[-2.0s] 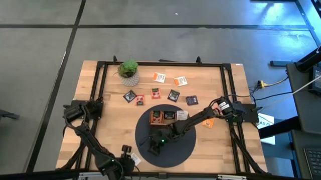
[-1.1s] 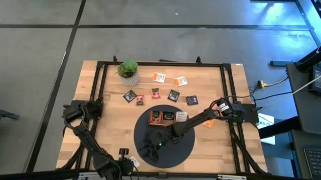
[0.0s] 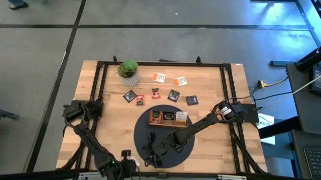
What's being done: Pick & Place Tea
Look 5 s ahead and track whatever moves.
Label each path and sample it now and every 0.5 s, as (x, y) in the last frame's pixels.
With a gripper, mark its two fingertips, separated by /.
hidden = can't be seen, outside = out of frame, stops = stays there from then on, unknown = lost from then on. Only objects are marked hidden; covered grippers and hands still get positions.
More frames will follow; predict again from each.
white tea packet: (132, 165) (132, 165) (132, 165) (132, 165) (132, 165) (131, 165) (131, 165) (131, 165) (131, 164) (136, 161) (141, 159)
robot's left gripper: (135, 169)/(134, 172) (135, 165)/(134, 173) (133, 171)/(130, 178) (131, 169)/(129, 176) (130, 169)/(128, 175) (130, 170)/(128, 175) (130, 173)/(130, 174) (130, 174)/(130, 174) (130, 173)/(130, 173) (137, 170)/(137, 170) (142, 167)/(142, 167)
robot's right gripper: (144, 159)/(142, 150) (143, 157)/(141, 147) (144, 156)/(143, 147) (144, 154)/(144, 145) (144, 154)/(144, 144) (144, 153)/(144, 144) (144, 153)/(144, 144) (144, 153)/(144, 144) (145, 155)/(144, 145) (146, 159)/(143, 150) (148, 158)/(150, 152)

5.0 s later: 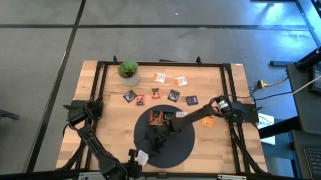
white tea packet: (141, 159) (145, 155) (145, 155) (154, 142) (165, 125) hidden hidden hidden hidden hidden (183, 118)
robot's left gripper: (142, 167)/(142, 167) (145, 163)/(145, 163) (145, 165)/(145, 165) (139, 173)/(139, 173) (143, 171)/(143, 171) (147, 167)/(147, 167) (147, 166)/(147, 166) (147, 166)/(147, 166) (146, 162)/(146, 162) (139, 147)/(139, 147) (158, 140)/(158, 140)
robot's right gripper: (148, 158)/(150, 152) (148, 155)/(150, 151) (148, 152)/(148, 152) (146, 146)/(146, 146) (169, 125)/(169, 125) (185, 117)/(185, 117) (185, 118)/(185, 118) (184, 118)/(184, 118) (183, 115)/(184, 112) (181, 122)/(182, 119) (191, 130)/(193, 126)

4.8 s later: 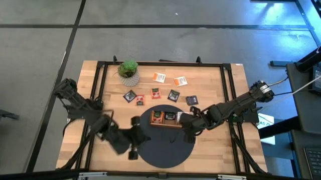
orange tea packet: hidden (208, 122) (208, 122) hidden (208, 122) (205, 129) (198, 148) (197, 150) (196, 152) stops
robot's left gripper: (150, 140)/(150, 140) (162, 136)/(162, 136) (171, 134)/(171, 134) (170, 127)/(170, 127) (171, 126)/(171, 126) (171, 134)/(171, 134) (176, 146)/(176, 146) (178, 153)/(178, 153) (188, 159)/(188, 159) (193, 158)/(193, 158) (192, 154)/(192, 154)
robot's right gripper: (182, 130)/(183, 126) (199, 132)/(201, 128) (194, 139)/(195, 135) (204, 123)/(207, 121) (205, 123)/(207, 122) (201, 131)/(203, 130) (196, 151)/(198, 148) (191, 159)/(192, 156) (198, 152)/(200, 149) stops

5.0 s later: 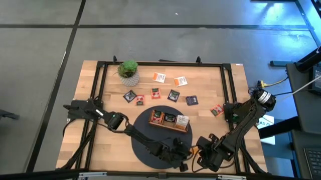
orange tea packet: (195, 152) (195, 152) (195, 152) (195, 152) (195, 153) (198, 156) (202, 164) (207, 168) (209, 170) (204, 167) (204, 167)
robot's left gripper: (192, 154)/(192, 154) (190, 152)/(190, 152) (190, 153)/(190, 153) (189, 153)/(189, 153) (190, 153)/(190, 153) (195, 154)/(195, 155) (199, 152)/(199, 152) (200, 153)/(200, 156) (203, 159)/(201, 164) (203, 161)/(202, 165) (203, 162)/(202, 164)
robot's right gripper: (199, 154)/(200, 150) (199, 152)/(204, 148) (196, 156)/(203, 151) (194, 157)/(200, 154) (197, 155)/(199, 154) (203, 154)/(203, 154) (207, 167)/(207, 167) (214, 172)/(214, 172) (215, 173)/(215, 173) (211, 169)/(211, 169) (210, 168)/(210, 168)

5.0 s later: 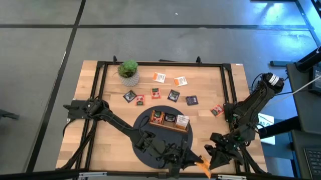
orange tea packet: (204, 167) (200, 163) (191, 154) hidden hidden hidden hidden hidden hidden hidden (158, 118)
robot's left gripper: (203, 162)/(202, 164) (200, 162)/(200, 162) (177, 146)/(177, 146) (157, 124)/(157, 124) (153, 116)/(153, 116) (152, 115)/(152, 115) (157, 115)/(157, 115) (157, 115)/(156, 115) (157, 115)/(156, 116) (156, 110)/(155, 114) (165, 104)/(165, 109)
robot's right gripper: (210, 168)/(210, 168) (209, 167)/(208, 166) (198, 143)/(198, 141) (192, 132)/(193, 131) (187, 126)/(187, 125) (184, 125)/(184, 124) (184, 125)/(184, 124) (184, 127)/(184, 126) (184, 127)/(184, 126) (184, 127)/(184, 126) (185, 122)/(186, 121)

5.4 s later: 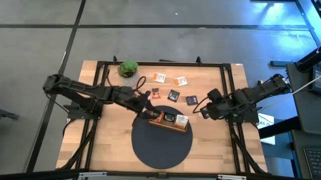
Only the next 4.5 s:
robot's right gripper: (205, 107)/(206, 107) (206, 108)/(207, 107) (205, 111)/(210, 109) (209, 113)/(216, 112) (203, 104)/(208, 104) (199, 93)/(202, 96) (205, 91)/(207, 95) (205, 94)/(208, 98) (216, 108)/(218, 112) (216, 109)/(218, 113)

